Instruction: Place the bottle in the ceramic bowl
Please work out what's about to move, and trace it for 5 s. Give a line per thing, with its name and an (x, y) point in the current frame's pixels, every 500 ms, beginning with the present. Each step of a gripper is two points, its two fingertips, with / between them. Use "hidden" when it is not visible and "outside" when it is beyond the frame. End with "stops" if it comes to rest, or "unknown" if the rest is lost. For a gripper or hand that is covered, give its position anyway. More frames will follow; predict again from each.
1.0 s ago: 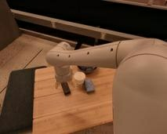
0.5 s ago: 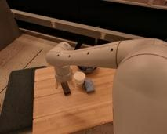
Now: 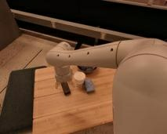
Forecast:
robot's right gripper: (58, 88)/(74, 87) (58, 88)/(74, 87) (58, 88)/(74, 87) (56, 75)/(72, 73) (55, 66)/(70, 62) (59, 68)/(73, 62) (61, 63)/(72, 58) (63, 62)/(74, 58) (63, 62)/(73, 58) (63, 66)/(72, 62) (66, 67)/(75, 61)

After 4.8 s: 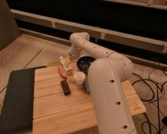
small white bottle: (67, 67) (67, 67) (67, 67) (67, 66) (68, 61) (73, 55) (83, 51) (88, 57) (88, 64) (86, 66) (84, 65)
robot's right gripper: (66, 67)/(75, 61) (64, 69)/(73, 63) (63, 74)/(72, 68) (67, 72)/(71, 70) (69, 66)/(70, 66) (78, 56)/(78, 56) (85, 55)/(86, 54) (88, 64)/(89, 63) (85, 72)/(90, 71) (79, 74)/(93, 70) (76, 73)/(89, 69)

